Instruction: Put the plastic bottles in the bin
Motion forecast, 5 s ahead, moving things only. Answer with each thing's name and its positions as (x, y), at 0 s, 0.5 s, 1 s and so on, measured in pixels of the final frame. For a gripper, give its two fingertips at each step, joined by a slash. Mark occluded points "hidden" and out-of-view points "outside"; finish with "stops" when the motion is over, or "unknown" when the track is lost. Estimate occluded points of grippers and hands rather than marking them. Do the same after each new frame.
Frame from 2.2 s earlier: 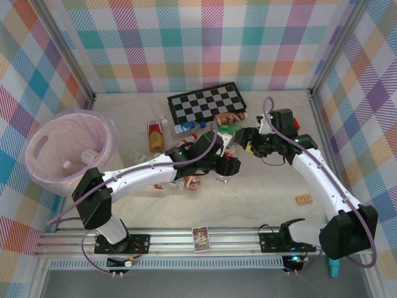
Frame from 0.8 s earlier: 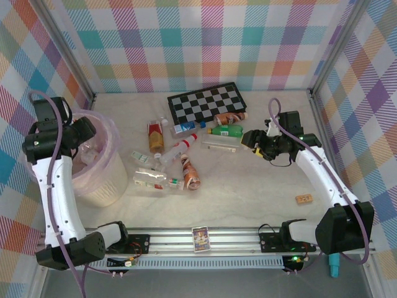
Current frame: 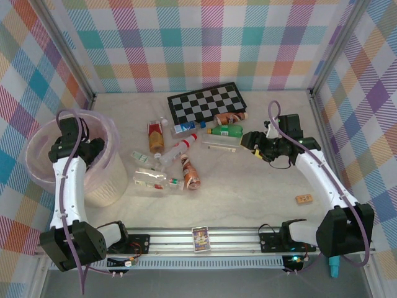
clear square bottle with cream label: (222, 143) (222, 143) (222, 143) (222, 143) (222, 143) (220, 144) (223, 147) (215, 146) (207, 145) (197, 140) (185, 131)
robot's left gripper: (90, 157)/(102, 150) (89, 160)/(109, 148) (82, 152)/(106, 140) (71, 140)/(99, 129) (92, 130)/(122, 127) (102, 131)/(131, 130) (112, 133)/(141, 133) (147, 129)/(174, 136) (189, 143)/(211, 150) (193, 140)/(213, 146) (200, 142)/(211, 145)
robot's right gripper: (241, 143)/(252, 151) (240, 142)/(252, 151) (242, 142)/(254, 158) (241, 141)/(247, 159) (236, 135)/(240, 152) (234, 139)/(235, 153) (238, 141)/(239, 154) (240, 133)/(248, 143) (217, 126)/(225, 130) (207, 126)/(213, 128) (206, 125)/(213, 127)

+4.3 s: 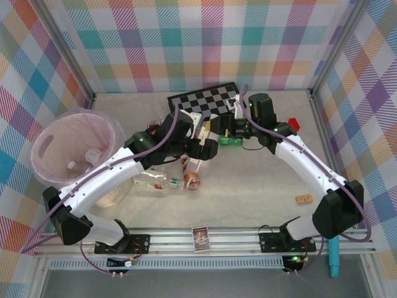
clear square bottle with cream label: (202, 144) (190, 135) (178, 125) (159, 119) (112, 125) (85, 133) (88, 142) (88, 150) (87, 152) (87, 153) hidden
robot's left gripper: (192, 141)/(214, 147) (199, 142)/(212, 145) (195, 140)/(206, 142) (144, 108)/(156, 107) (76, 109)/(88, 103) (79, 142)/(90, 136) (90, 157)/(100, 150) (86, 158)/(105, 147) (72, 146)/(97, 134) (86, 134)/(109, 123) (109, 132)/(128, 124)
robot's right gripper: (207, 126)/(214, 128) (206, 125)/(212, 127) (214, 121)/(226, 124) (225, 128)/(240, 130) (225, 131)/(240, 133) (224, 134)/(239, 136) (224, 135)/(240, 137) (226, 135)/(243, 139) (210, 150)/(227, 152) (188, 181)/(206, 178) (190, 180)/(201, 178)

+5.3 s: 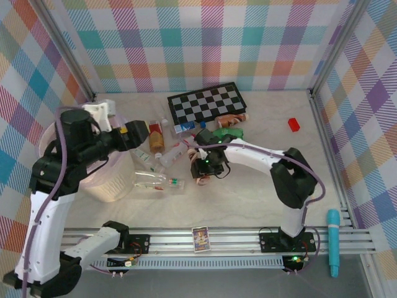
brown coffee bottle: (198, 168) (199, 154) (199, 139) (199, 127) (197, 128) (193, 128) (166, 120) (98, 113) (87, 142) (89, 153) (93, 156)
robot's left gripper: (128, 130)/(147, 125) (168, 123)/(187, 122) (189, 124)/(209, 124) (189, 119)/(205, 117) (191, 117)/(204, 114) (193, 116)/(201, 115) (164, 101)/(173, 100) (76, 99)/(85, 94) (78, 141)/(86, 136) (92, 157)/(99, 152) (79, 151)/(100, 136)
robot's right gripper: (196, 176)/(207, 174) (216, 153)/(226, 151) (204, 141)/(211, 138) (198, 144)/(204, 141) (196, 144)/(202, 141) (195, 146)/(202, 142) (204, 148)/(219, 140) (207, 159)/(223, 153) (205, 162)/(221, 157) (194, 181)/(207, 169) (178, 189)/(184, 170)

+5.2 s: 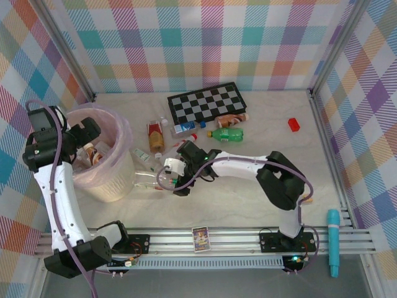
large clear bottle with red and green label: (158, 181) (158, 181) (159, 181) (160, 181) (172, 160) (184, 124) (173, 124) (169, 124) (157, 116) (104, 112) (83, 129)
robot's left gripper: (69, 143)/(93, 128) (65, 146)/(90, 130) (69, 145)/(92, 129) (69, 143)/(91, 127) (78, 138)/(97, 121) (102, 125)/(112, 111) (154, 118)/(168, 106) (156, 110)/(164, 103) (140, 90)/(150, 83) (66, 90)/(80, 80) (55, 110)/(69, 100)
robot's right gripper: (175, 191)/(179, 172) (171, 191)/(175, 173) (171, 189)/(173, 176) (178, 189)/(179, 180) (190, 180)/(193, 172) (200, 144)/(207, 139) (184, 150)/(190, 144) (180, 151)/(188, 143) (187, 144)/(204, 127) (210, 153)/(229, 138) (214, 157)/(232, 143)

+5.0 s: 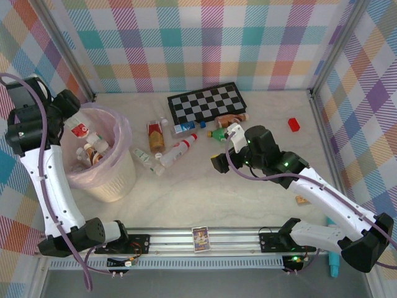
large clear bottle with red and green label: (83, 129) (92, 145) (96, 145) (98, 143) (101, 141) (102, 140) (102, 140) hidden hidden (102, 139) (102, 139)
green bottle with yellow cap: (226, 135) (226, 135) (226, 135) (226, 135) (226, 135) (226, 135) (226, 135) (225, 133) (225, 130) (208, 125) (205, 123)
robot's left gripper: (55, 109)/(69, 99) (81, 136)/(94, 128) (85, 133)/(98, 126) (78, 137)/(102, 125) (71, 124)/(99, 115) (118, 121)/(146, 125) (127, 119)/(155, 124) (130, 120)/(157, 124) (157, 123)/(179, 126) (188, 127)/(205, 129) (198, 125)/(210, 125)
robot's right gripper: (214, 157)/(232, 143) (215, 156)/(234, 144) (223, 150)/(244, 145) (234, 141)/(254, 150) (241, 139)/(252, 157) (235, 129)/(242, 148) (233, 127)/(237, 143) (238, 132)/(241, 142) (229, 118)/(237, 124) (209, 115)/(214, 115) (206, 115)/(209, 114)

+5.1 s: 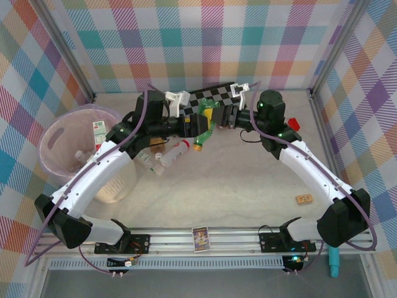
green bottle with yellow cap: (205, 123) (192, 124) (146, 131) (100, 138) (78, 146) (83, 154) (87, 158) (89, 158) (89, 158) hidden hidden
robot's left gripper: (198, 125)/(211, 125) (201, 126)/(208, 125) (159, 111)/(169, 110) (70, 124)/(83, 118) (77, 152)/(88, 146) (80, 158)/(95, 149) (65, 145)/(90, 132) (107, 131)/(128, 126) (142, 141)/(162, 141) (136, 138)/(156, 137) (147, 132)/(166, 131)
robot's right gripper: (205, 113)/(209, 112) (203, 111)/(208, 111) (214, 111)/(228, 111) (217, 131)/(233, 131) (218, 135)/(235, 136) (221, 135)/(239, 139) (230, 132)/(247, 142) (241, 126)/(249, 143) (230, 111)/(236, 128) (229, 115)/(234, 127) (231, 120)/(235, 128)

